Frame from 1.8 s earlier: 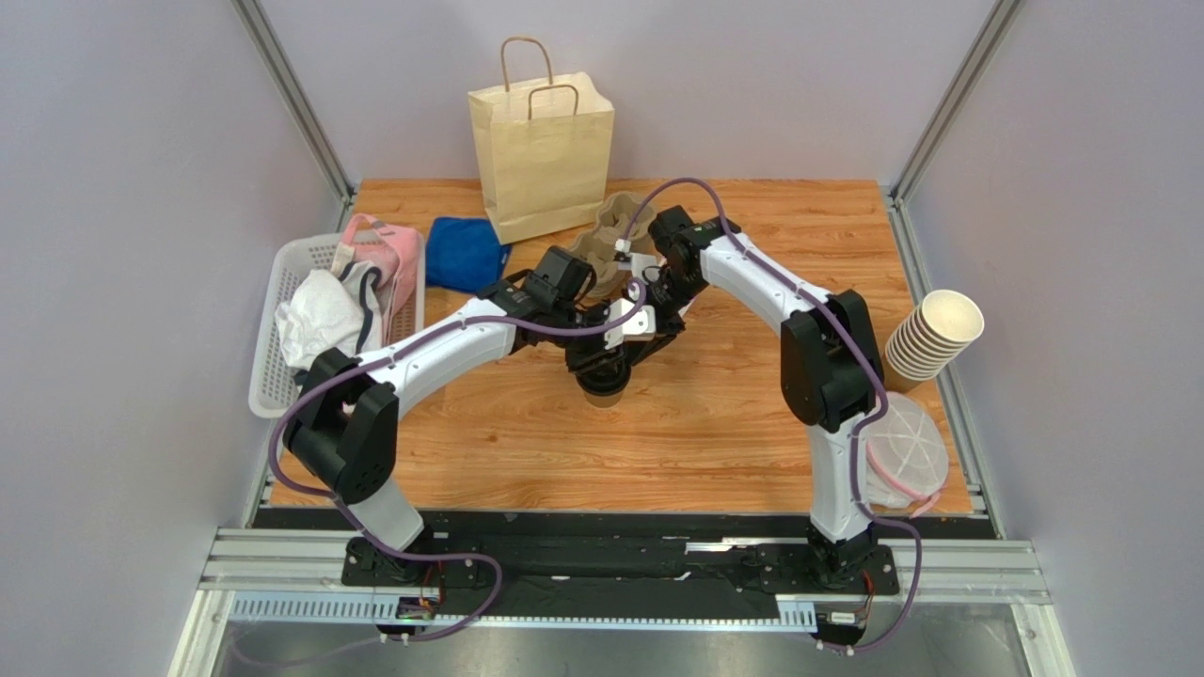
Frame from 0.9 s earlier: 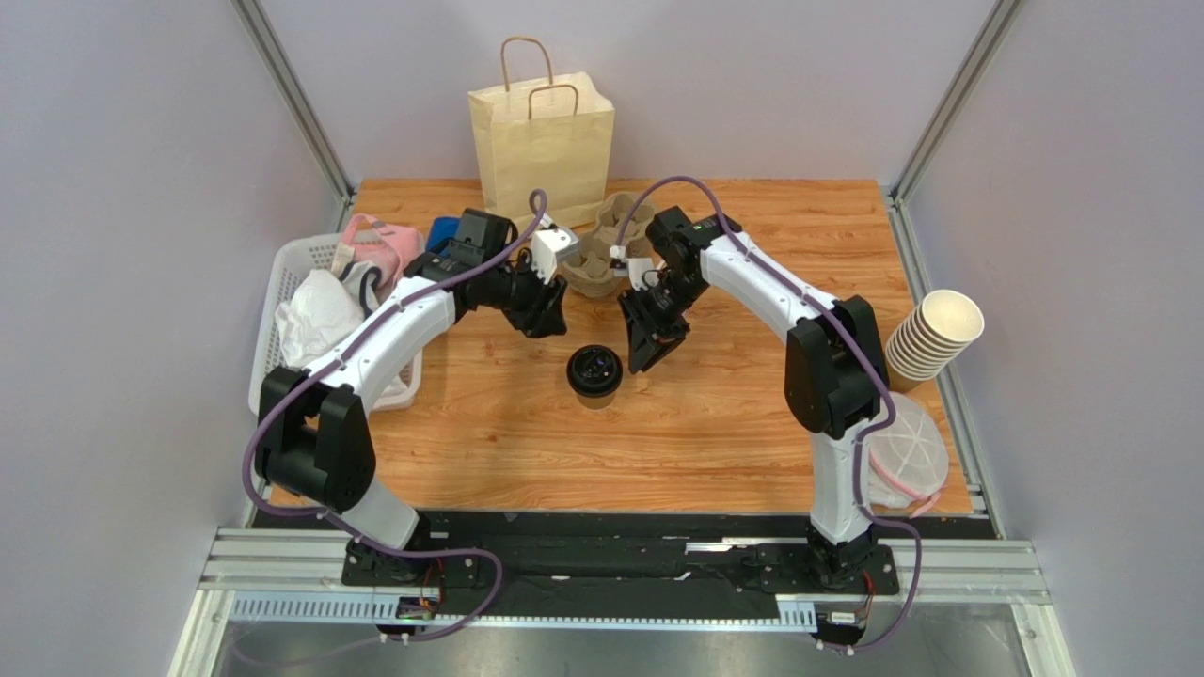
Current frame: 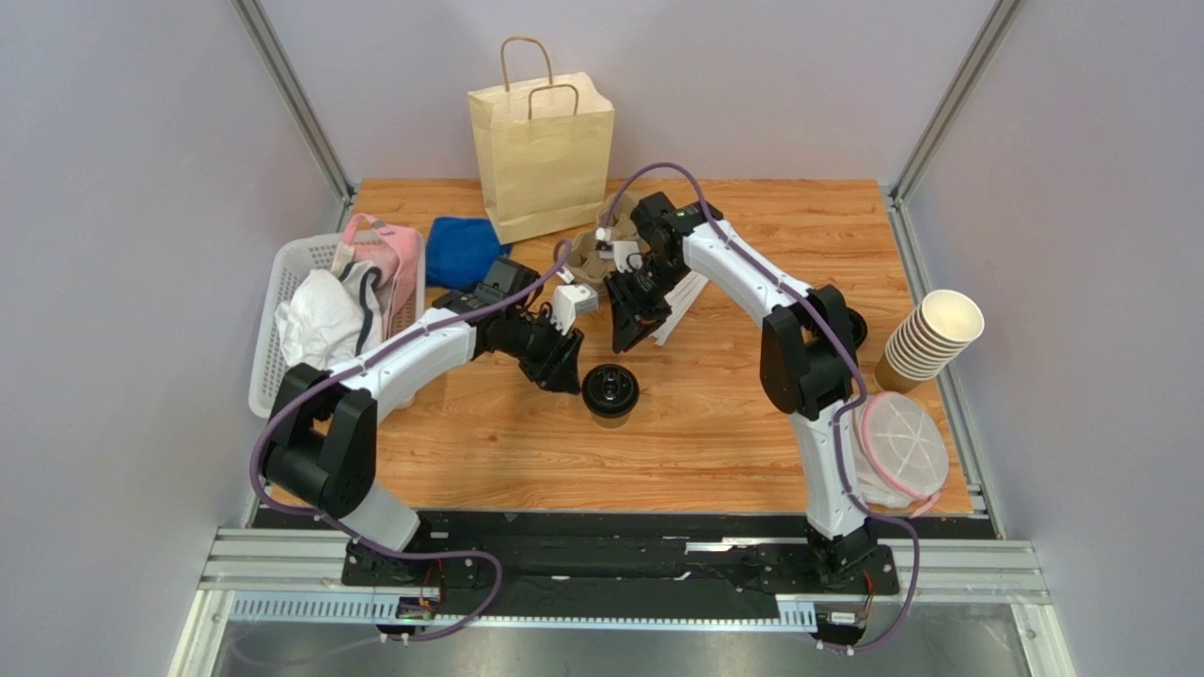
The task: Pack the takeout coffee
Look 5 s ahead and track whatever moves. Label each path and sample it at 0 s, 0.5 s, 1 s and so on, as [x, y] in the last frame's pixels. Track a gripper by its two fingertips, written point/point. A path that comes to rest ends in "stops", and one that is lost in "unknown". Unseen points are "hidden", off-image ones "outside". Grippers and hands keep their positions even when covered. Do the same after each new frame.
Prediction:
robot's right gripper: [616, 350]/[623, 349] [652, 363]/[660, 363] [639, 382]/[645, 381] stops

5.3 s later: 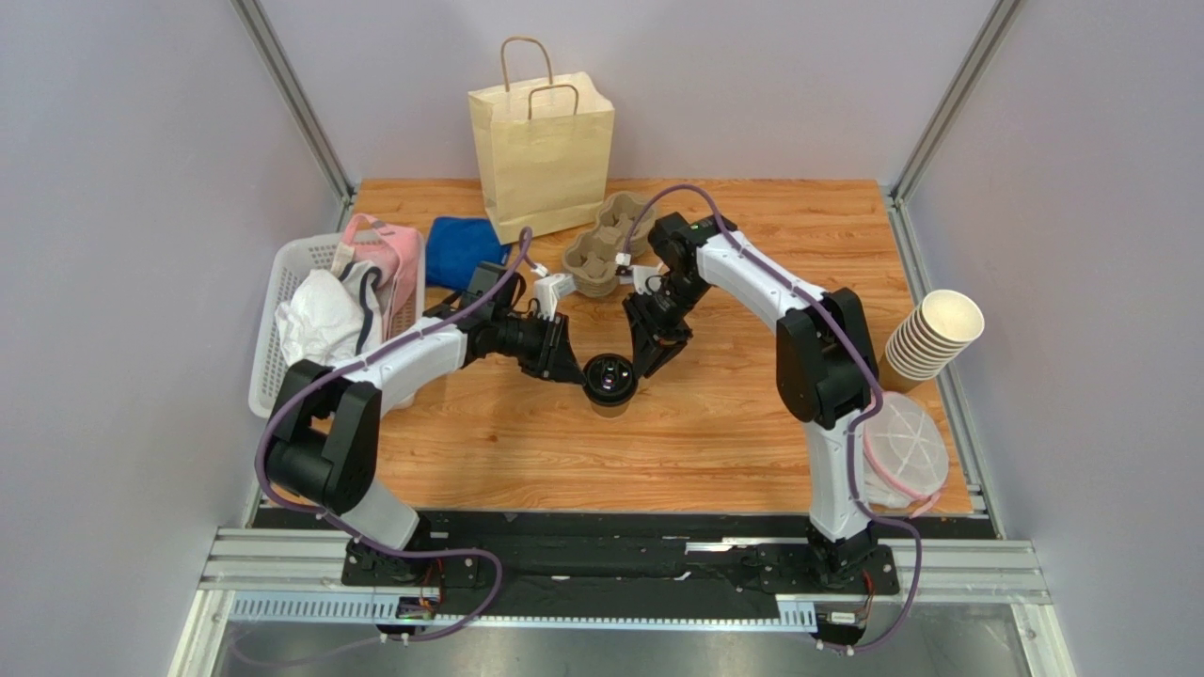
robot's left gripper: [582, 381]/[586, 383] [584, 399]/[588, 401] [567, 370]/[573, 372] [568, 360]/[575, 361] [571, 356]/[577, 357] [573, 359]/[577, 360] [578, 359]/[578, 359] [581, 355]/[581, 355] [580, 351]/[584, 352] [570, 356]/[578, 358] [563, 330]/[578, 334]
robot's right gripper: [635, 376]/[643, 376] [622, 352]/[633, 350] [628, 343]/[641, 338] [634, 369]/[642, 368] [628, 371]/[637, 370] [628, 371]/[635, 371] [627, 374]/[632, 374] [627, 378]/[629, 378] [625, 380]/[628, 380] [621, 379]/[637, 379] [626, 360]/[650, 353]

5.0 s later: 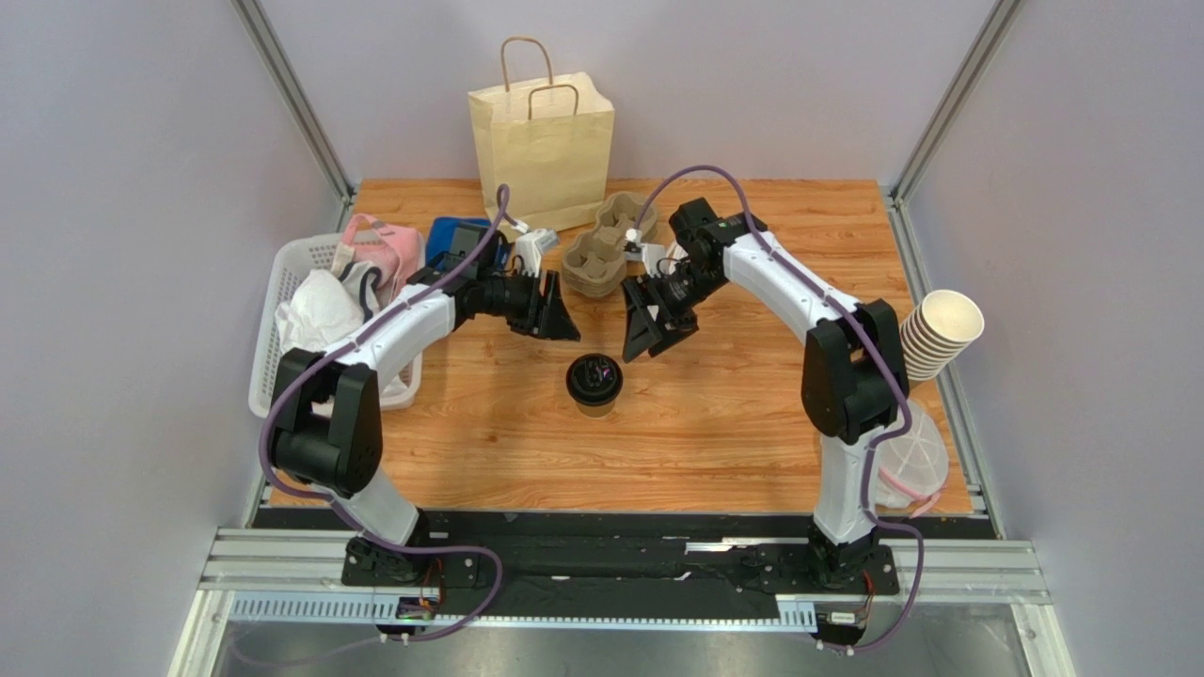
coffee cup with black lid: [595, 384] [593, 384] [585, 373] [539, 346] [523, 333] stops
robot's left gripper: [565, 332]/[579, 336] [499, 273]/[518, 275] [455, 255]/[474, 252] [444, 265]/[463, 261] [438, 275]/[458, 273] [434, 295]/[455, 301] [441, 311]/[460, 316] [443, 322]/[463, 326] [445, 319]/[463, 322] stops
robot's right gripper: [625, 360]/[649, 355] [622, 388]/[646, 363] [597, 400]/[617, 371] [538, 362]/[561, 337] [535, 334]/[563, 310] [598, 261]/[629, 239] [605, 270]/[621, 258] [587, 276]/[599, 265] [577, 281]/[591, 269] stops

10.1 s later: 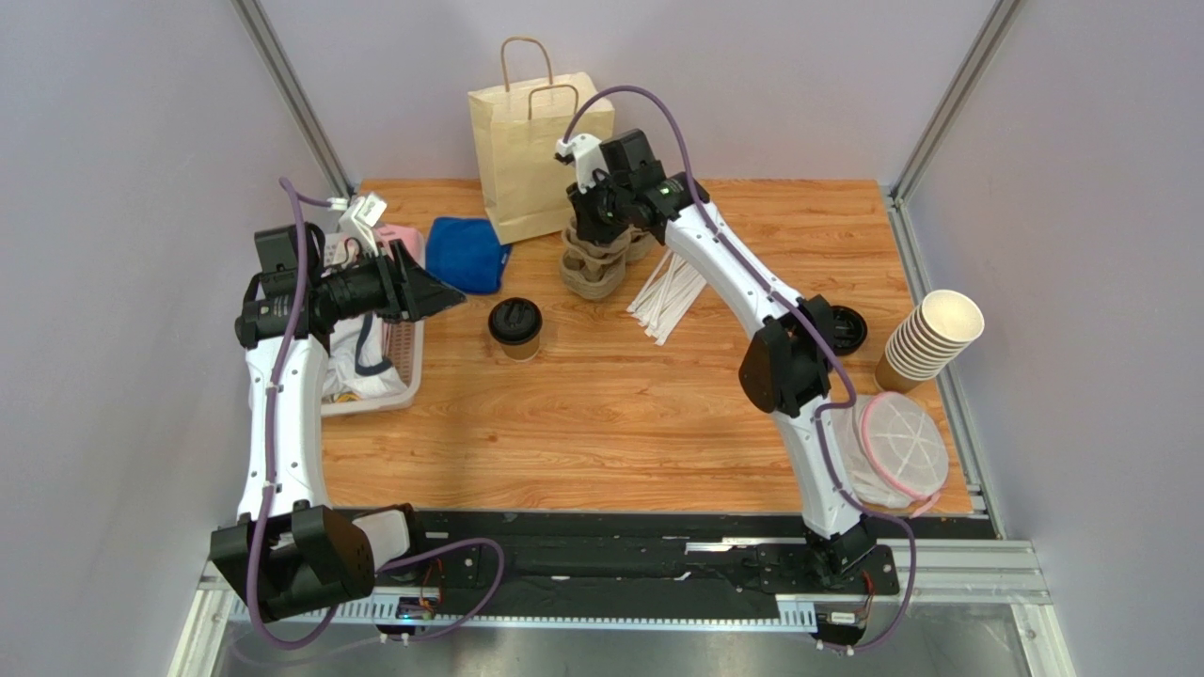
robot's left gripper: [449, 296]/[464, 295] [450, 297]/[464, 297] [449, 292]/[464, 292] [497, 270]/[515, 269] [523, 242]/[539, 228] [549, 219]/[562, 207] [558, 224]/[559, 223] [557, 229]/[557, 229] stops
robot's right gripper: [581, 235]/[583, 234] [585, 227]/[586, 226] [581, 210]/[581, 210] [578, 214]/[578, 214] [578, 214]/[578, 214] [580, 213]/[580, 213] [586, 208]/[586, 208] [594, 183]/[594, 183] [616, 158]/[616, 158] [632, 142]/[632, 142] [639, 129]/[639, 129]

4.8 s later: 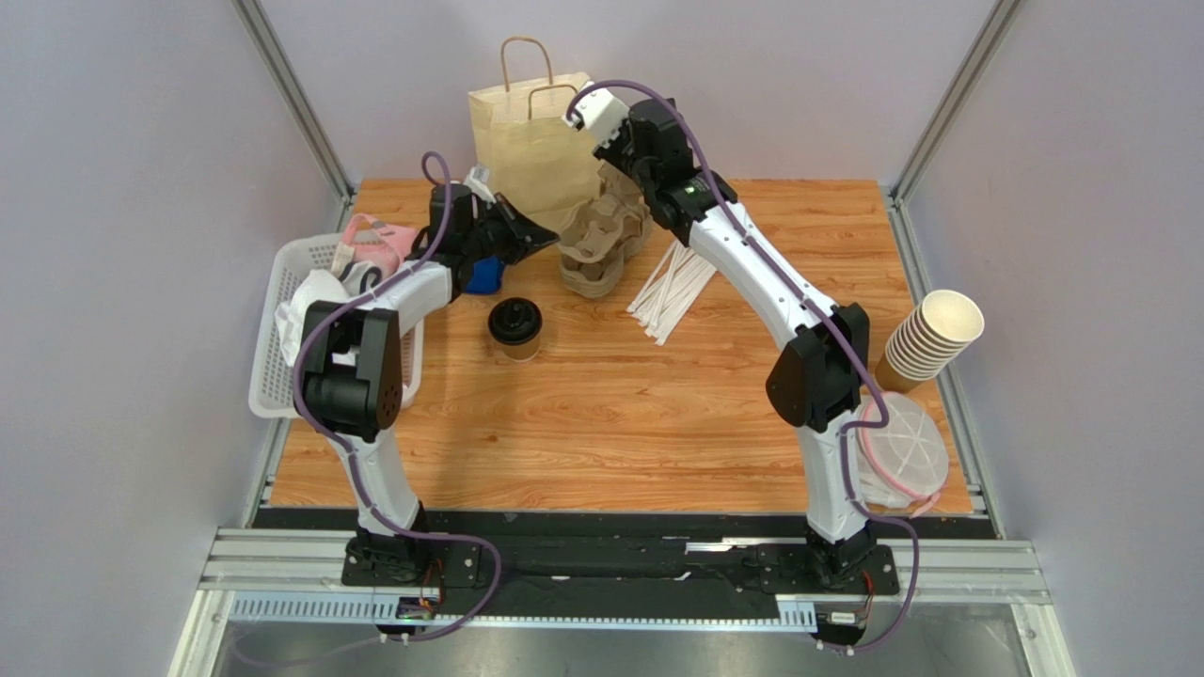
brown pulp cup carrier: [613, 211] [610, 209] [609, 209] [617, 211] [612, 221] [608, 252] [604, 268] [606, 279] [613, 286] [640, 301] [674, 303]
brown pulp cup carrier: [613, 214] [610, 213] [609, 213] [617, 214] [612, 227] [610, 244] [609, 244] [609, 241] [611, 240] [616, 233] [610, 200]
robot's left gripper: [556, 236]/[556, 236] [553, 231]/[553, 231] [553, 230]/[553, 230] [554, 237]/[566, 226] [530, 208]/[545, 196] [539, 204]/[561, 189] [561, 232]/[585, 214] [577, 249]/[594, 237] [591, 246]/[591, 246] [595, 227]/[595, 227] [584, 197]/[584, 197]
robot's right gripper: [638, 133]/[638, 133] [642, 129]/[642, 129] [648, 129]/[648, 129] [640, 147]/[640, 147] [625, 158]/[625, 158] [615, 201]/[615, 201] [604, 245]/[604, 245] [597, 268]/[597, 268] [595, 275]/[595, 275] [611, 223]/[640, 181] [681, 225]/[715, 216]

